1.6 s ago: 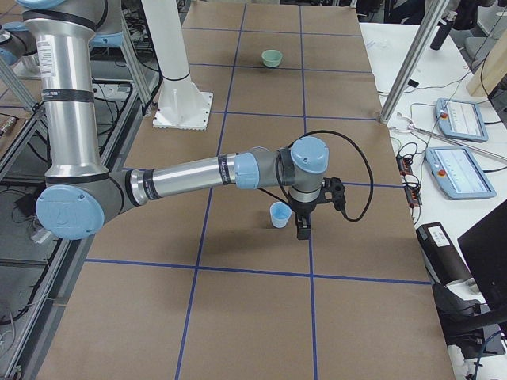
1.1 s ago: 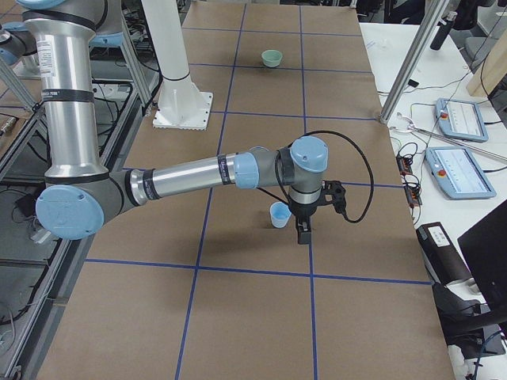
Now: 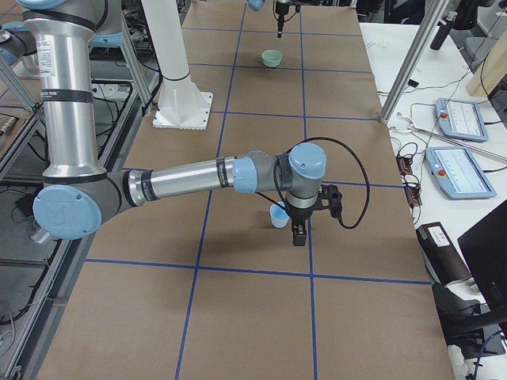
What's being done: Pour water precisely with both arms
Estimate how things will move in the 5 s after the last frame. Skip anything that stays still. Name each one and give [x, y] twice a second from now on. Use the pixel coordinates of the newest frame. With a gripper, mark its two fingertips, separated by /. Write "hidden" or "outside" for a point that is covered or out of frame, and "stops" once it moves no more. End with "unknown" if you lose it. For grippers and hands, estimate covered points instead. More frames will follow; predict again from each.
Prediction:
green bowl: [272, 59] [272, 59] [272, 59] [272, 59] [274, 75] [277, 91] [279, 107] stops
robot's left gripper: [281, 35]/[281, 40] [277, 48]/[276, 55] [275, 52]/[274, 58] [275, 56]/[274, 60] [279, 62]/[279, 62] [279, 80]/[279, 80] [278, 104]/[278, 104] [277, 106]/[277, 107] [278, 105]/[278, 105] [278, 104]/[279, 105] [278, 91]/[280, 97]

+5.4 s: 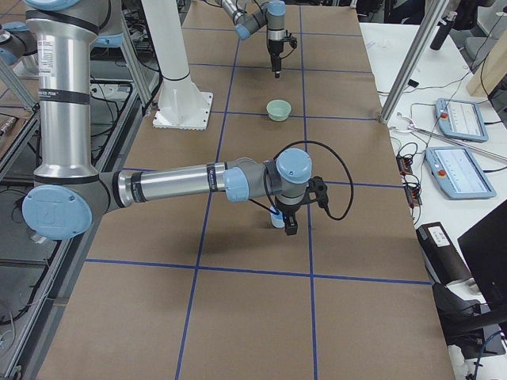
light blue cup: [280, 215] [280, 215] [280, 215] [280, 215] [280, 215] [281, 215] [282, 215] [284, 215] [284, 213] [285, 210] [290, 194]
robot's right gripper: [282, 205]/[288, 230] [260, 198]/[272, 219] [257, 209]/[272, 227] [261, 213]/[275, 231] [268, 209]/[281, 227] [273, 211]/[286, 228] [276, 210]/[288, 228] [278, 207]/[290, 226] [278, 206]/[290, 224] [278, 206]/[289, 221] [285, 196]/[295, 209]

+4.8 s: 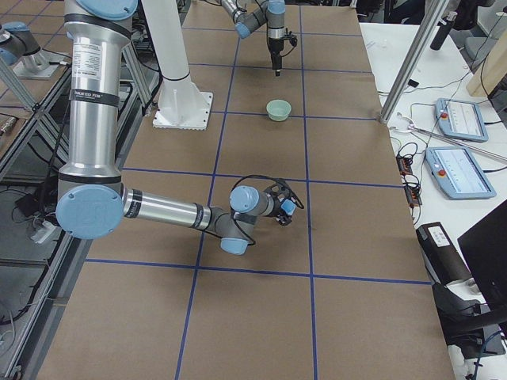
light blue cup: [285, 209] [294, 177] [303, 146] [295, 126] [282, 110] [281, 109] [281, 110] [282, 108] [283, 104] [284, 102] [283, 100]
robot's left gripper: [276, 73]/[279, 79] [276, 73]/[279, 79] [280, 68]/[282, 74] [285, 62]/[286, 69] stops
robot's right gripper: [280, 203]/[290, 217] [296, 184]/[305, 196] [303, 143]/[311, 153] [286, 114]/[294, 119] [278, 108]/[286, 109] [279, 111]/[289, 108] [277, 115]/[288, 108] [277, 114]/[287, 105] [279, 110]/[289, 101] stops

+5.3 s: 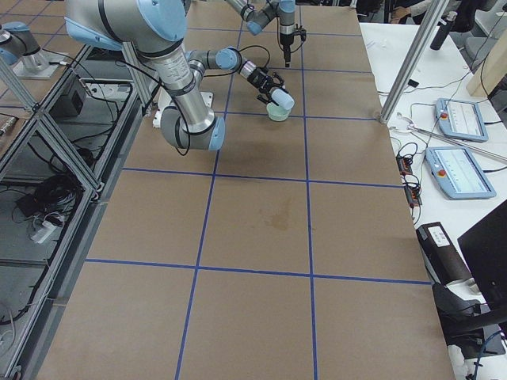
light blue cup: [283, 99] [284, 108] [289, 140] [295, 174] [288, 203] [283, 215] [280, 219] stops
robot's right gripper: [279, 106]/[288, 95] [280, 112]/[289, 105] [284, 131]/[293, 133] [291, 170]/[300, 179] [284, 200]/[290, 214] [283, 208]/[288, 225] [279, 205]/[284, 224] [277, 205]/[283, 224] [279, 208]/[284, 227] [287, 205]/[292, 228] [300, 205]/[305, 228]

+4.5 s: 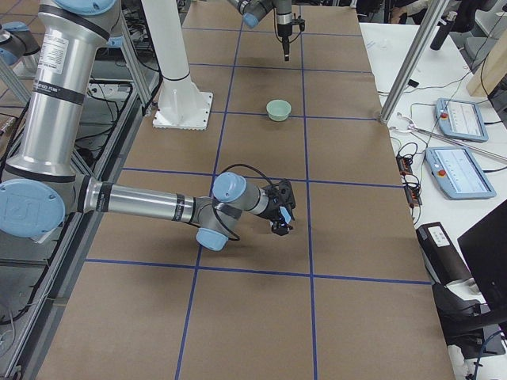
green bowl: [278, 110] [278, 110] [278, 110] [278, 110] [278, 110] [279, 107] [282, 95] [281, 71] [279, 49] [276, 44] [276, 44]
robot's left gripper: [287, 57]/[288, 64] [285, 63]/[287, 70] [283, 85]/[285, 93] [279, 95]/[280, 103] [277, 101]/[278, 107] [278, 106]/[278, 106] [284, 93]/[284, 94] [285, 68]/[285, 68] [283, 47]/[283, 47] [280, 42]/[279, 43] [280, 41]/[279, 42]
robot's right gripper: [286, 206]/[291, 228] [299, 205]/[304, 228] [311, 197]/[317, 223] [306, 198]/[310, 225] [303, 201]/[306, 228] [301, 202]/[304, 229] [301, 200]/[303, 227] [302, 198]/[305, 225] [301, 196]/[304, 223] stops

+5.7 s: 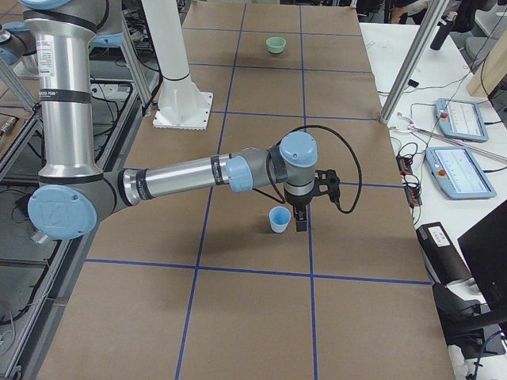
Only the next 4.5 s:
robot's left gripper: [295, 4]/[292, 8] outside outside outside/[284, 3] outside/[283, 5] outside/[284, 4] outside/[283, 5] [279, 4]/[279, 9] outside/[281, 4] outside
robot's right gripper: [297, 202]/[301, 227] [293, 210]/[296, 236] [290, 218]/[291, 244] [288, 217]/[289, 243] [284, 220]/[284, 247] [283, 232]/[283, 258] [285, 236]/[285, 262] [283, 228]/[284, 254] [285, 224]/[286, 250] [290, 218]/[290, 242]

